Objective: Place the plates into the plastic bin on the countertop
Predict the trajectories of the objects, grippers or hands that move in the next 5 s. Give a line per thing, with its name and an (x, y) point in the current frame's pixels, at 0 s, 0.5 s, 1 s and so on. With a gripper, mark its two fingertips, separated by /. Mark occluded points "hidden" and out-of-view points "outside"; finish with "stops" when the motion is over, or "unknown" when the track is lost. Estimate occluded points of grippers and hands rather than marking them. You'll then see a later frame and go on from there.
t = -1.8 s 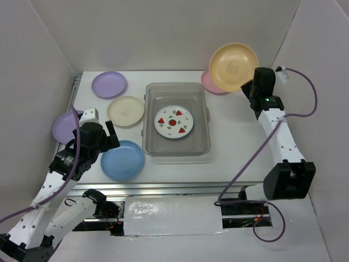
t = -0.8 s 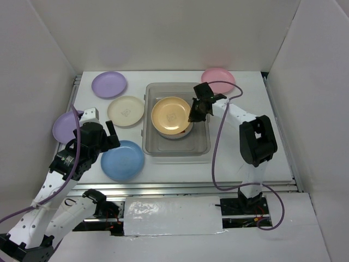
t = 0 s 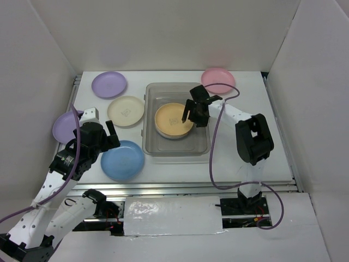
cream plate: (126, 111) (126, 111) (126, 110) (126, 110) (129, 105) (159, 91) (179, 113) (175, 113) (177, 114) (174, 118) (174, 119)
robot's left gripper: (97, 141)/(117, 136) (95, 139)/(113, 131) (102, 131)/(115, 120) (109, 126)/(115, 121) (106, 111)/(106, 111) (137, 93)/(137, 93) (162, 117)/(162, 117) (156, 115)/(156, 115) (158, 116)/(158, 116) (152, 117)/(160, 115) (148, 110)/(165, 106)
robot's right gripper: (184, 122)/(197, 126) (180, 105)/(199, 109) (184, 142)/(196, 136) (184, 156)/(194, 145) (190, 151)/(200, 141) (201, 139)/(215, 134) (214, 136)/(229, 133) (212, 136)/(227, 134) (211, 136)/(225, 134) stops

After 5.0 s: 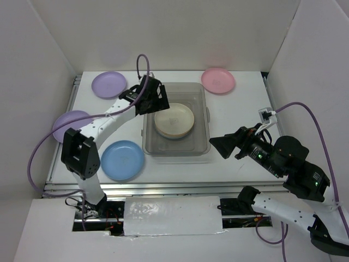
purple plate: (73, 127) (74, 126) (75, 126) (75, 126) (78, 124) (87, 118) (135, 70) (169, 102) (173, 115) stops
robot's left gripper: (149, 111)/(166, 106) (74, 138)/(85, 121) (80, 147)/(84, 130) (81, 147)/(82, 130) (80, 144)/(79, 135) (82, 138)/(82, 138) (111, 81)/(111, 81) (158, 115)/(158, 115) (156, 117)/(156, 117) (153, 111)/(169, 105) (90, 138)/(103, 123)
robot's right gripper: (210, 138)/(224, 134) (199, 144)/(212, 138) (187, 156)/(197, 145) (187, 150)/(196, 140) (184, 152)/(191, 142) (186, 150)/(194, 140) (192, 140)/(204, 132) (198, 130)/(212, 128) (197, 131)/(211, 129) (196, 132)/(210, 130) (191, 138)/(204, 134)

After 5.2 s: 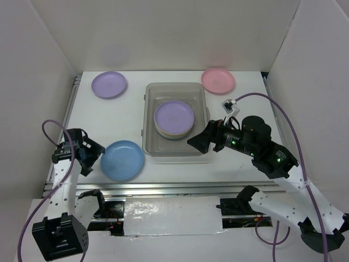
blue plate: (123, 160) (123, 160) (117, 148) (121, 113) (145, 108) (175, 113) (172, 114) (174, 116) stops
robot's left gripper: (92, 168)/(103, 152) (99, 176)/(107, 161) (104, 164)/(104, 163) (92, 135)/(92, 135) (162, 107)/(162, 107) (157, 116)/(157, 116) (151, 116)/(162, 112) (137, 98)/(153, 89) (106, 118)/(111, 104) (104, 101)/(107, 88) (106, 101)/(107, 98)
robot's right gripper: (188, 140)/(201, 136) (187, 142)/(200, 137) (189, 140)/(202, 135) (191, 135)/(205, 131) (206, 119)/(220, 120) (203, 120)/(217, 121) (202, 122)/(216, 122) (201, 122)/(215, 122) (193, 130)/(202, 128) (190, 136)/(196, 132) (191, 136)/(199, 131)

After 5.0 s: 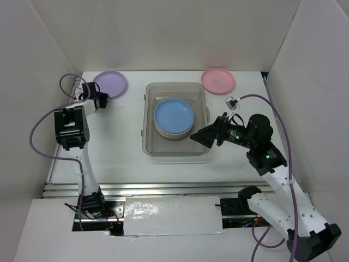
purple plate: (110, 85) (109, 88) (169, 74) (177, 103) (175, 110) (174, 114) stops
pink plate: (218, 81) (218, 81) (218, 81) (218, 81) (218, 81) (218, 81) (218, 81) (218, 81) (218, 81) (220, 86) (224, 45)
robot's left gripper: (106, 102)/(107, 97) (102, 105)/(102, 105) (152, 86)/(152, 86) (159, 112)/(159, 112) (153, 113)/(158, 111) (142, 103)/(160, 97) (109, 134)/(127, 128) (110, 135)/(128, 130) (110, 134)/(127, 129) (107, 133)/(124, 128) (106, 134)/(123, 129)
robot's right gripper: (191, 136)/(198, 131) (194, 135)/(202, 130) (206, 117)/(217, 119) (210, 118)/(221, 121) (209, 119)/(220, 122) (209, 108)/(220, 114) (232, 81)/(242, 95) (230, 80)/(238, 92) (229, 87)/(233, 93) (231, 97)/(231, 97) (245, 58)/(245, 58)

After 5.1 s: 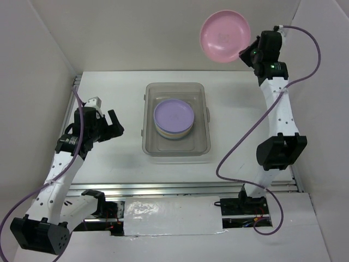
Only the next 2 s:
pink plate: (225, 36) (175, 97) (172, 108) (174, 114) (174, 114)
robot's left gripper: (105, 133)/(122, 128) (97, 133)/(116, 126) (98, 133)/(116, 126) (99, 134)/(117, 127) (84, 130)/(104, 122)
robot's right gripper: (240, 54)/(240, 54) (190, 106)/(190, 106) (191, 112)/(191, 112) (182, 106)/(198, 112) (219, 107)/(239, 112)

